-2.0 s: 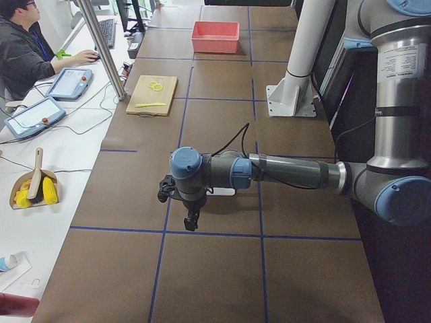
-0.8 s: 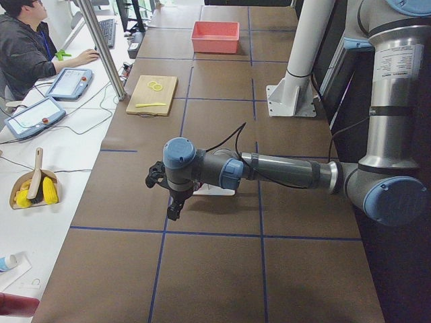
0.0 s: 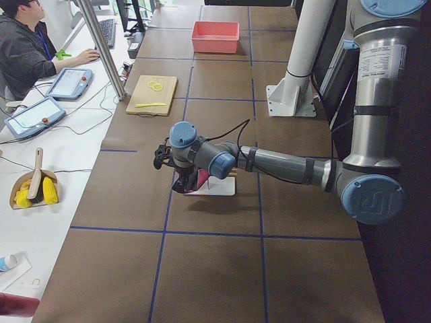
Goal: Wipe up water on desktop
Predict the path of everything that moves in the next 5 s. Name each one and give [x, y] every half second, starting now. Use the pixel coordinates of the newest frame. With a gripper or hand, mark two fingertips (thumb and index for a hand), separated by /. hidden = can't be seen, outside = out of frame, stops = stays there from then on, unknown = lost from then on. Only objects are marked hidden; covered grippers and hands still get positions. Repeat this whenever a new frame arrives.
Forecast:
pink and gray cloth: [192, 178] [192, 178] [192, 178] [192, 176] [192, 174] [187, 156] [183, 135] [189, 109] [198, 96] [207, 83] [214, 72]
person's hand: [94, 59]/[99, 55] [99, 45]/[105, 42] [104, 32]/[110, 29] [101, 41]/[107, 37] [95, 56]/[100, 52] [94, 51]/[99, 47] [91, 42]/[95, 38] [63, 40]/[68, 38] outside outside outside
robot's left gripper: [183, 191]/[189, 172] [191, 181]/[194, 163] [194, 178]/[196, 166] [195, 172]/[195, 171] [195, 167]/[195, 166] [189, 149]/[189, 148] [184, 123]/[184, 122] [192, 98]/[191, 97] [199, 80]/[198, 79] [207, 68]/[206, 67] [215, 60]/[214, 59]
robot's right gripper: [229, 3]/outside [229, 4]/outside [229, 4]/outside [229, 4]/outside [229, 4]/outside [226, 3]/outside [219, 9]/[213, 5] [211, 19]/[202, 16] [210, 29]/[198, 27] [215, 44]/[202, 41] [221, 50]/[207, 47]

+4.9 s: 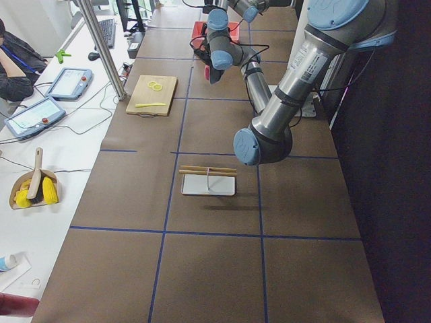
robot's left gripper: [214, 61]/[213, 61] [216, 56]/[215, 55] [215, 54]/[214, 54] [211, 55]/[210, 54] [207, 56]/[207, 55] [214, 56]/[214, 56] [217, 56]/[216, 55] [217, 54]/[217, 54] [218, 54]/[217, 53] [219, 53]/[216, 51] [221, 54]/[206, 46]
robot's right gripper: [220, 49]/[206, 46] [224, 55]/[209, 51] [226, 54]/[211, 51] [227, 55]/[212, 51] [229, 56]/[214, 53] [228, 57]/[213, 54] [228, 58]/[214, 54] [228, 58]/[214, 55] [226, 59]/[217, 57] [222, 59]/[221, 59] [222, 60]/[221, 60]

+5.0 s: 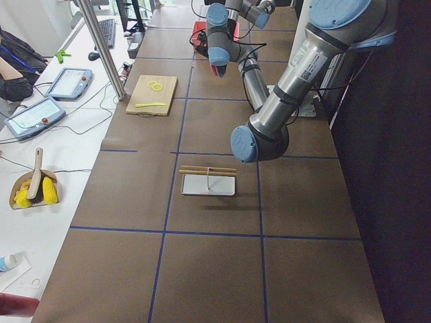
pink and gray cloth: [218, 66] [218, 62] [218, 59] [219, 57] [222, 58] [223, 64] [223, 79] [221, 84] stops
robot's left gripper: [221, 54]/[205, 45] [210, 71]/[199, 55] [196, 101]/[195, 84] [192, 150]/[200, 135] [195, 203]/[202, 183] [199, 227]/[202, 203] [200, 225]/[202, 201] [203, 227]/[205, 203] stops
robot's right gripper: [222, 60]/[221, 60] [218, 59]/[217, 59] [215, 55]/[214, 55] [222, 54]/[222, 53] [224, 54]/[224, 53] [228, 60]/[228, 59] [229, 76]/[229, 75] [225, 84]/[225, 84] [220, 77]/[220, 77] [221, 66]/[220, 65] [222, 65]/[222, 64]

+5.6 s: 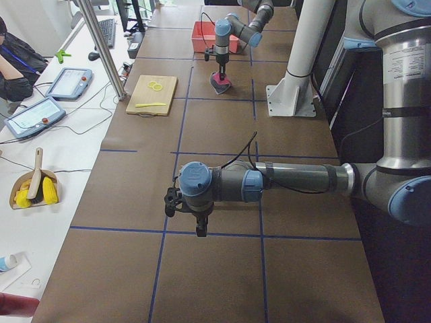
pink and gray cloth: [220, 83] [223, 88] [223, 88] [220, 78] [217, 69] [216, 53] [216, 35] [216, 17] [216, 20] [216, 30] [217, 37]
robot's right gripper: [223, 79]/[223, 78] [226, 89]/[226, 89] [225, 87]/[225, 87] [221, 76]/[221, 76] [220, 59]/[219, 59] [212, 33]/[212, 32] [212, 10]/[212, 10] [217, 10]/[217, 9] [218, 12]/[218, 10] [220, 11]/[218, 5] [226, 1]/outside

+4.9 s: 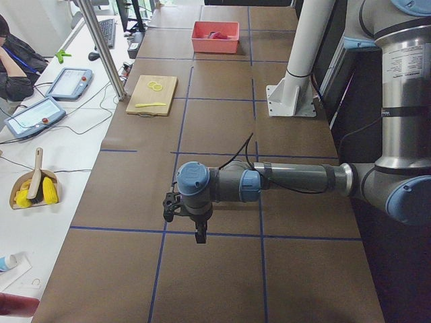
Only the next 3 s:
robot's right gripper: [225, 4]/outside outside stops

